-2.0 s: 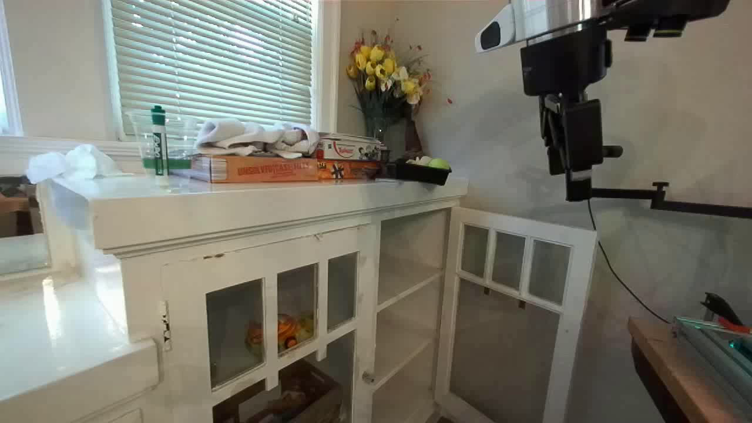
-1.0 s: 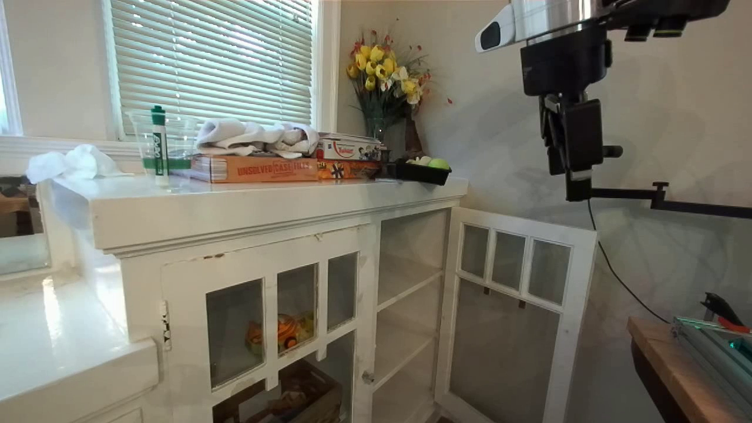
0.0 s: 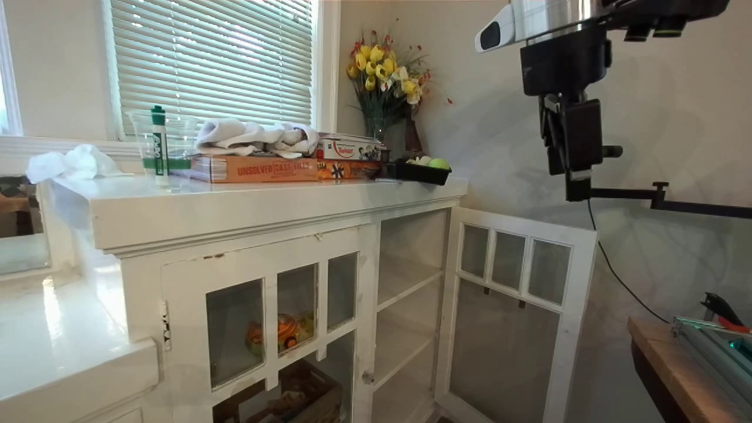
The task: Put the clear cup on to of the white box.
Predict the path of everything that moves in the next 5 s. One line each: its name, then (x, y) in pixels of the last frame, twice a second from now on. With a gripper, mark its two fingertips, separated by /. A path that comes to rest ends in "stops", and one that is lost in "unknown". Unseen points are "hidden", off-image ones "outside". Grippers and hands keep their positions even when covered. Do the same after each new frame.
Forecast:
gripper: (557, 173)/(574, 197) (491, 153)/(490, 167) (431, 111)/(419, 112) (375, 81)/(357, 77) (360, 77)/(340, 73) (354, 76)/(333, 71) (298, 61)/(272, 54) (252, 68)/(225, 63) (234, 78)/(207, 71) (247, 88)/(220, 83) (245, 106)/(216, 103)

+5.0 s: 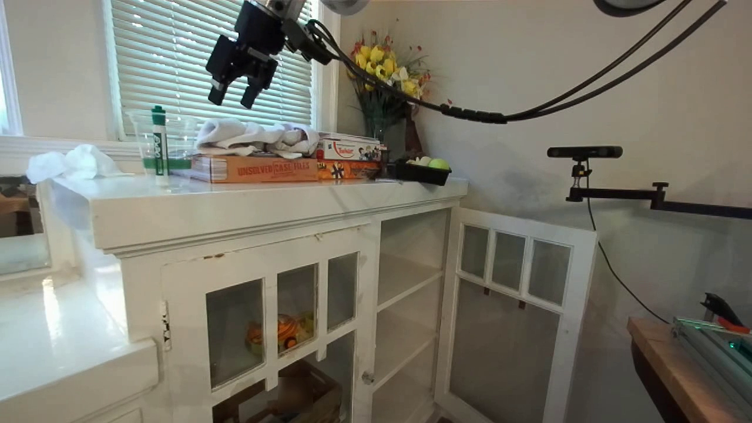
clear plastic cup: (163, 146) (163, 146) (163, 146) (163, 146) (165, 146) (165, 147) (171, 141) (190, 113) (221, 75) (258, 51) (283, 56)
green marker: (160, 142) (160, 142) (160, 142) (160, 142) (156, 145) (166, 147) (167, 140) (187, 112) (224, 75) (261, 51) (293, 56)
gripper: (245, 106)/(216, 103) (218, 100)/(185, 94) (202, 105)/(166, 97) (199, 113)/(163, 107) (195, 121)/(168, 117) (186, 128)/(180, 128) (182, 117)/(180, 117) (208, 97)/(205, 96) (237, 51)/(235, 50) (279, 38)/(276, 36) (304, 49)/(301, 47)

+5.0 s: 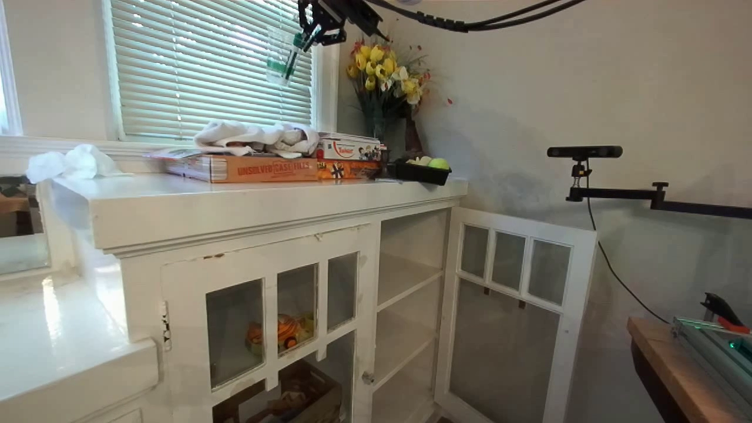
clear plastic cup: (283, 56) (302, 84) (331, 104) (341, 109) stops
green marker: (293, 56) (307, 84) (336, 103) (343, 109) (344, 111) stops
gripper: (304, 49)/(301, 47) (319, 73)/(316, 71) (352, 91)/(350, 90) (361, 96)/(359, 95) (360, 100)/(358, 99) (362, 104)/(355, 101) (368, 97)/(345, 89) (349, 65)/(320, 50) (328, 44)/(298, 20) (353, 59)/(322, 40) (358, 75)/(326, 61)

